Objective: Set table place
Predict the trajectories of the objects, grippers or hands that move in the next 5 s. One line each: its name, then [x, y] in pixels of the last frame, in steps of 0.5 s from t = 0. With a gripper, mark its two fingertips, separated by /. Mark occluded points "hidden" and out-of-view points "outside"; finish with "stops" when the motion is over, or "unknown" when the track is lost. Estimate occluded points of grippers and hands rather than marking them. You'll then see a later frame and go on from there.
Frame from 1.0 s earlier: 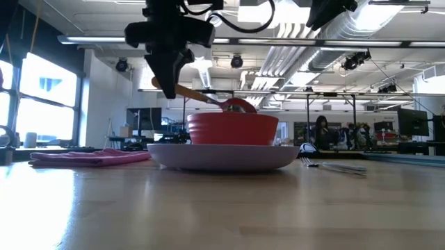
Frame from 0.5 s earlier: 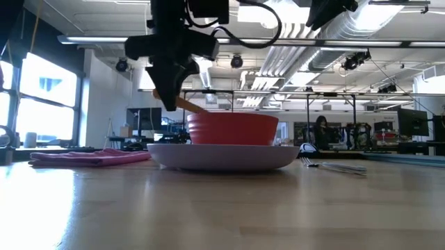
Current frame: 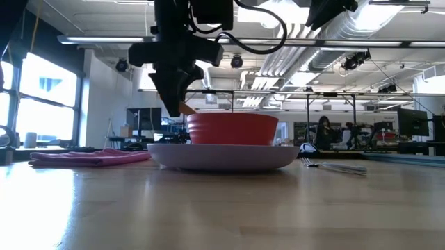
robot's left gripper: [176, 115]/[174, 115] [192, 92]/[184, 93] [159, 25]/[157, 27] [123, 33]/[123, 32] [102, 55]/[102, 55] [101, 65]/[101, 65] stops
robot's right gripper: [307, 27]/[313, 31] [312, 21]/[317, 24] outside outside [355, 21]/[355, 21] [342, 63]/[342, 63] [342, 70]/[342, 70] stops

